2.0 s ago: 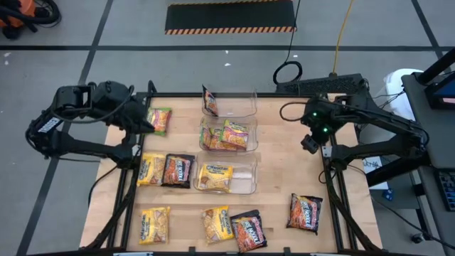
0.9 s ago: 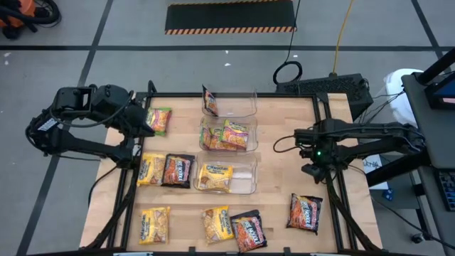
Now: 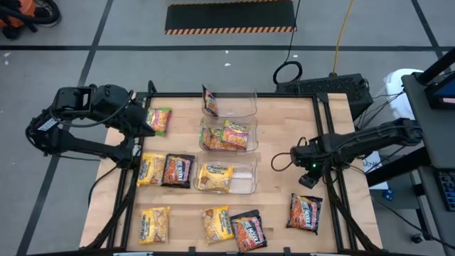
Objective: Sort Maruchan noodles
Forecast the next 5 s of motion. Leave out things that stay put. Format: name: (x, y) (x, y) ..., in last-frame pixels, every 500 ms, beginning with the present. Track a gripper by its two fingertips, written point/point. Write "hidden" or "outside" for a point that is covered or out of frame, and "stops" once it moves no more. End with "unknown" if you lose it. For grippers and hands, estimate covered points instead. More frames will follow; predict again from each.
black Yakisoba noodle packet: (304, 213) (304, 213) (304, 213) (304, 213) (304, 213) (301, 220) (292, 212) (282, 200) (278, 183) (280, 160) (279, 145)
robot's right gripper: (310, 188)/(312, 184) (312, 195)/(315, 191) (312, 199)/(314, 195) (310, 202)/(312, 199) (309, 203)/(309, 203) (301, 206)/(301, 206) (293, 201)/(293, 201) (286, 189)/(286, 189) (285, 175)/(285, 175) (284, 159)/(284, 159) (283, 144)/(283, 144)

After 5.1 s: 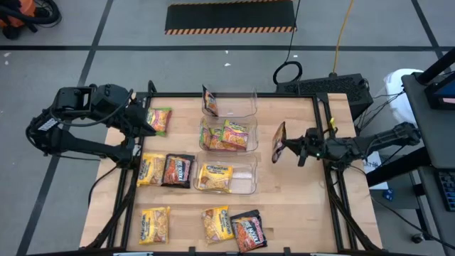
black Yakisoba noodle packet: (279, 142) (282, 129) (274, 125) (261, 115) (246, 103) (230, 94) (224, 95) (220, 100) stops
robot's right gripper: (283, 142)/(283, 142) (287, 129)/(287, 129) (277, 123)/(277, 123) (263, 110)/(263, 110) (246, 98)/(246, 98) (229, 88)/(229, 88) (220, 93)/(220, 93) (220, 98)/(220, 98) (221, 100)/(221, 100) (220, 99)/(220, 98) (216, 103)/(216, 100)

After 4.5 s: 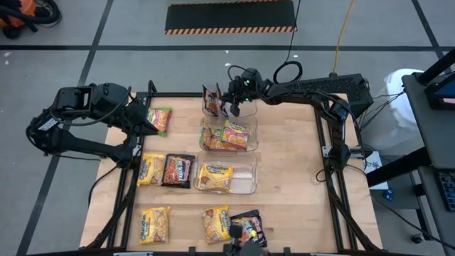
robot's left gripper: (158, 132)/(158, 135) (158, 132)/(158, 134) (156, 133)/(156, 136) (154, 135)/(154, 137) (151, 149)/(151, 152) (148, 174)/(148, 176) (158, 192)/(158, 195) (158, 196)/(158, 197) (161, 195)/(161, 197) (160, 197)/(160, 201) (162, 206)/(161, 210)
robot's right gripper: (220, 99)/(220, 98) (216, 103)/(216, 100) (219, 97)/(219, 93) (245, 89)/(246, 85) (256, 95)/(257, 90) stops

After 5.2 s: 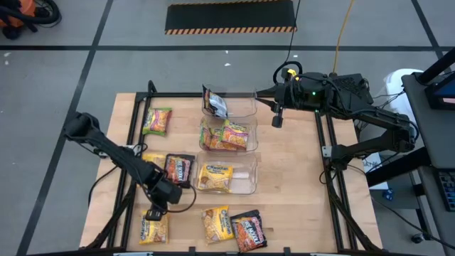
yellow Maruchan noodle packet: (154, 225) (154, 225) (154, 225) (155, 227) (155, 228) (156, 228) (159, 227) (164, 222) (172, 214) (180, 206) (192, 193)
robot's left gripper: (164, 209)/(163, 213) (163, 207)/(162, 211) (158, 208)/(158, 211) (163, 213)/(162, 217) (160, 212)/(160, 214) (163, 213)/(163, 213) (167, 215)/(167, 215) (165, 209)/(165, 209) (174, 205)/(174, 205) (178, 200)/(178, 200) (187, 190)/(187, 190)
robot's right gripper: (256, 98)/(257, 93) (256, 98)/(257, 93) (256, 98)/(257, 93) (256, 98)/(257, 93) (256, 98)/(257, 93) (256, 98)/(257, 93) (256, 98)/(257, 93) (268, 86)/(270, 81) (285, 81)/(288, 76) (292, 88)/(294, 84) (298, 91)/(300, 86)

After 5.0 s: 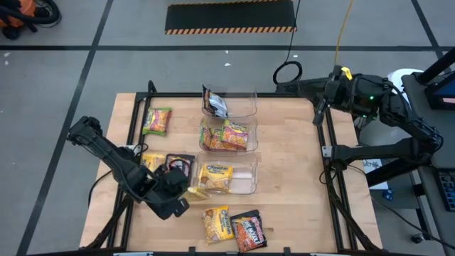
yellow Maruchan noodle packet: (193, 192) (209, 177) (224, 168) (237, 177) (238, 179) (234, 172) (229, 164) (224, 163) (220, 170) (217, 174) (216, 177)
robot's left gripper: (187, 189)/(187, 189) (192, 175)/(192, 175) (220, 163)/(220, 163) (232, 171)/(232, 171) (235, 175)/(235, 175) (232, 170)/(232, 170) (231, 162)/(231, 162) (230, 159)/(230, 159) (229, 170)/(229, 170) (220, 175)/(220, 175) (210, 176)/(210, 176)

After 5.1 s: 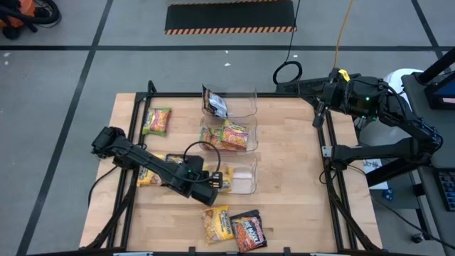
robot's left gripper: (207, 176)/(207, 176) (205, 171)/(205, 171) (211, 173)/(211, 173) (207, 173)/(207, 173) (200, 172)/(200, 172) (199, 173)/(200, 173) (198, 170)/(201, 172) (198, 166)/(202, 169) (189, 168)/(192, 171) (171, 171)/(172, 176) (162, 177)/(163, 181)
robot's right gripper: (298, 95)/(300, 90) (298, 95)/(300, 90) (298, 95)/(300, 90) (298, 95)/(300, 90) (296, 95)/(297, 91) (295, 95)/(297, 91) (295, 95)/(297, 91) (295, 95)/(297, 91) (285, 99)/(287, 94) (266, 124)/(266, 119) (248, 153)/(248, 148)

